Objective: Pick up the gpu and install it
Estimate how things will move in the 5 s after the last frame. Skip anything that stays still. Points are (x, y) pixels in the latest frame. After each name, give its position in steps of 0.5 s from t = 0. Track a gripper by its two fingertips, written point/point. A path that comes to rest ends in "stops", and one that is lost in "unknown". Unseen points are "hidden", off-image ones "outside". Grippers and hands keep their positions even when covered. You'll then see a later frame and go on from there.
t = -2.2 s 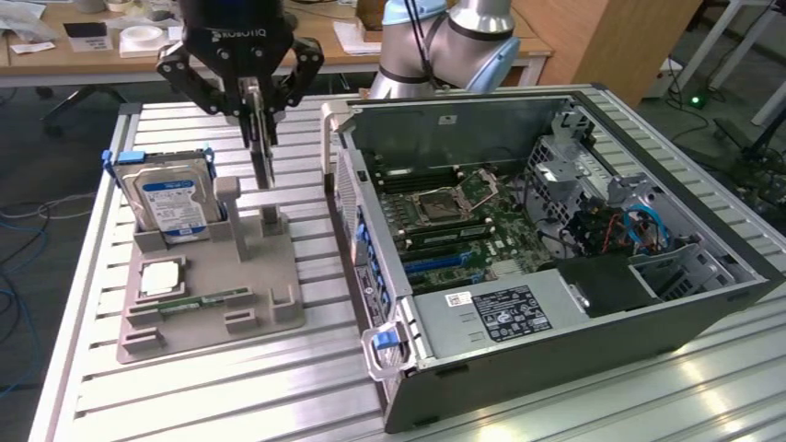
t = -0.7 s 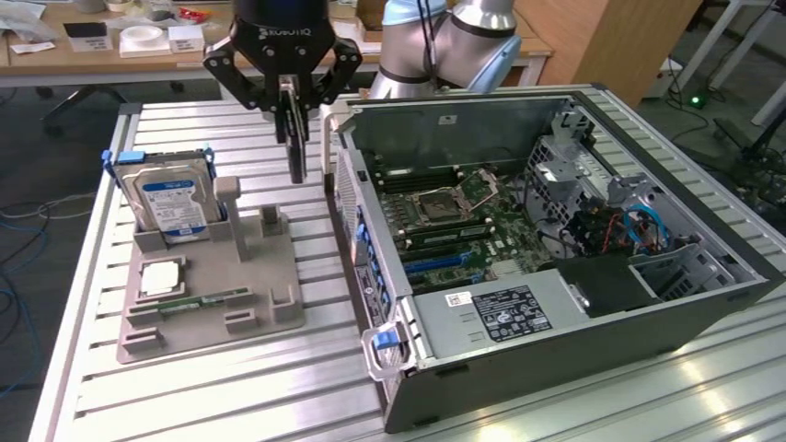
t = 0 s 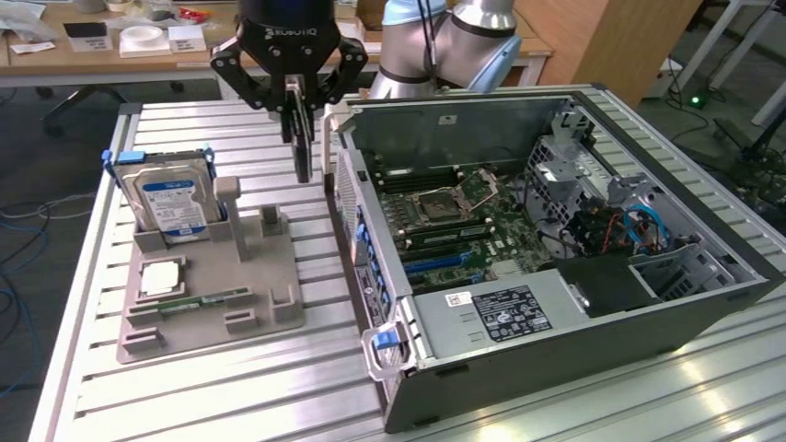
green graphics card: (301, 130) (317, 129) (335, 127) (356, 126) (377, 124) (387, 123) (395, 123) (403, 122) (414, 121) (425, 120) (437, 119)
gripper: (307, 136)/(290, 138) (322, 135)/(305, 136) (341, 133)/(324, 134) (361, 131)/(345, 133) (378, 130)/(362, 132) (384, 130)/(369, 131) (392, 129)/(376, 130) (401, 129)/(386, 130) (411, 129)/(396, 130) (422, 128)/(407, 129) (434, 127)/(419, 128)

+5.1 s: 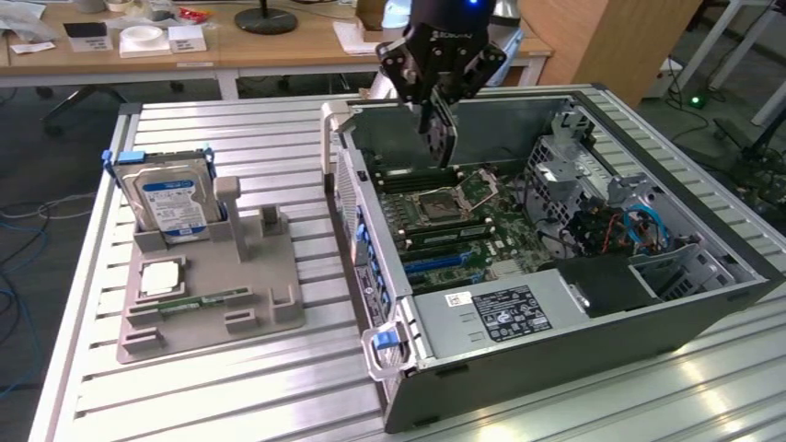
green graphics card: (440, 119) (453, 118) (467, 117) (481, 116) (495, 116) stops
gripper: (436, 127)/(422, 128) (448, 126)/(434, 127) (462, 125)/(448, 126) (476, 124)/(462, 125) (489, 124)/(476, 124) stops

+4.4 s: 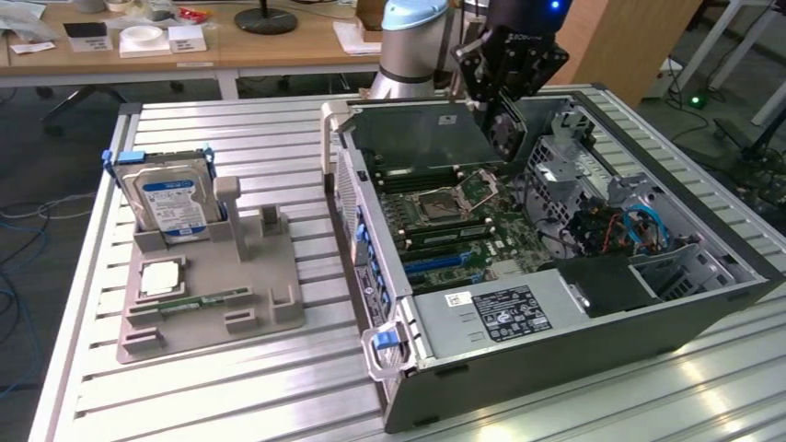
green graphics card: (500, 115) (497, 115) (495, 114) (493, 114) (490, 113) (489, 113) (489, 113) (487, 112) stops

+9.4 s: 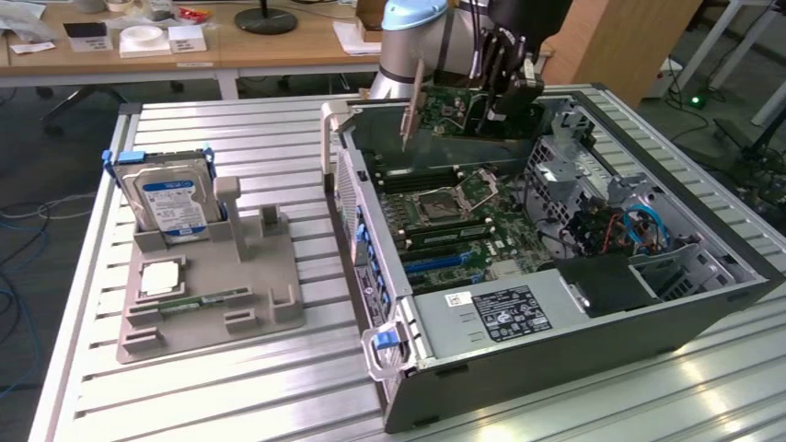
green graphics card: (474, 112) (475, 113) (476, 115) (477, 117) (478, 119) (478, 123) (477, 126) (475, 130) (473, 135) (472, 141) (472, 147)
gripper: (481, 124)/(484, 133) (481, 124)/(484, 133) (482, 124)/(486, 133) (484, 126)/(489, 135) (482, 129)/(488, 138) (482, 132)/(488, 141) (482, 136)/(488, 144) (482, 139)/(487, 148) (480, 144)/(486, 153) (478, 150)/(484, 159) (477, 154)/(483, 163)

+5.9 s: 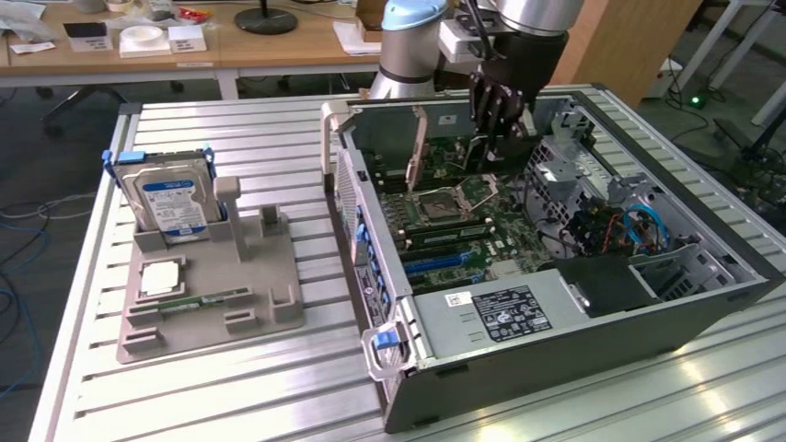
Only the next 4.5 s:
green graphics card: (473, 153) (474, 158) (475, 163) (474, 169) (473, 174) (472, 180) (472, 184) (469, 188) stops
gripper: (479, 162)/(484, 171) (481, 166)/(486, 175) (481, 171)/(486, 180) (482, 177)/(487, 187) (481, 183)/(486, 193) (479, 187)/(485, 197) (478, 191)/(483, 201) (477, 194)/(482, 204) (476, 197)/(481, 207) (474, 201)/(479, 210)

